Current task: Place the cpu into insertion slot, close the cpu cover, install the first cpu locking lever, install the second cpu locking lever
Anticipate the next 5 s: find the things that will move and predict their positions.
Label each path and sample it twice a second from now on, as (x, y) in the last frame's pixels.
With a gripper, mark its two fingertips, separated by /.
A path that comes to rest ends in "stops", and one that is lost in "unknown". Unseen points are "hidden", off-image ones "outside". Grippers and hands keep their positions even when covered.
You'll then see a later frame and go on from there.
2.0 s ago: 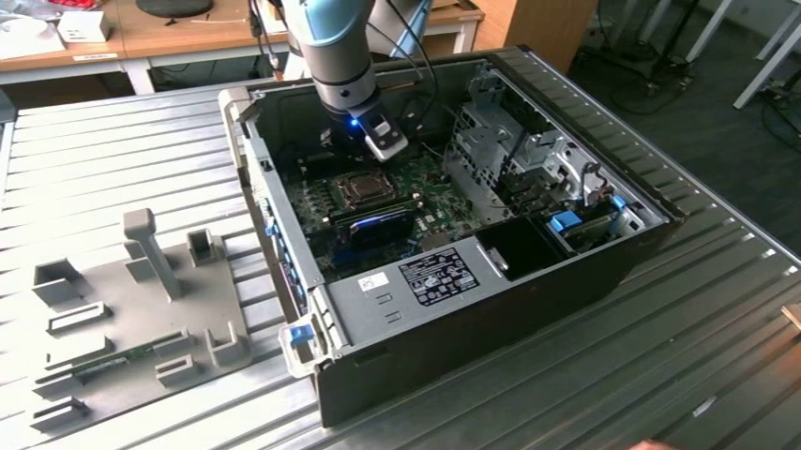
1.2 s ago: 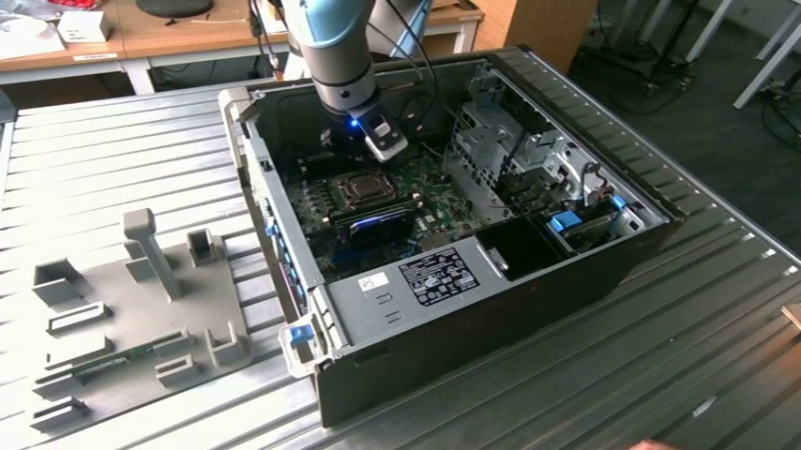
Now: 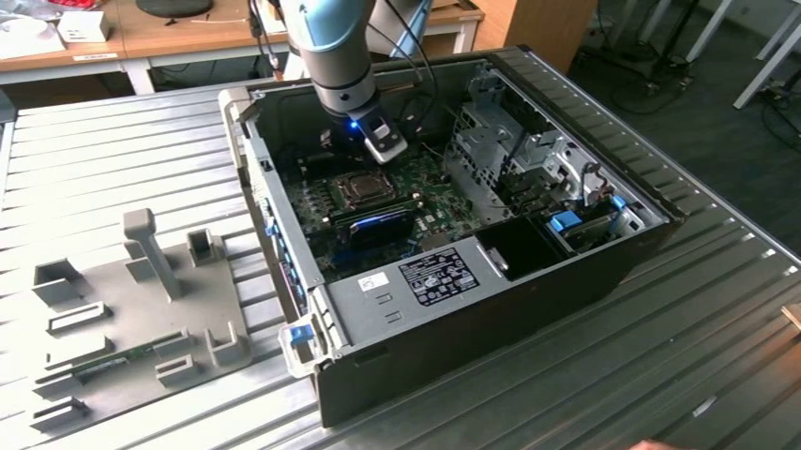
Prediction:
gripper: (371, 162)/(370, 162) (370, 162)/(370, 162) (370, 162)/(370, 162) (371, 161)/(370, 161) (371, 159)/(370, 159) (371, 159)/(370, 159) (371, 159)/(370, 159) (368, 160)/(368, 160) (360, 164)/(360, 164) (352, 167)/(351, 167) (347, 166)/(346, 166)

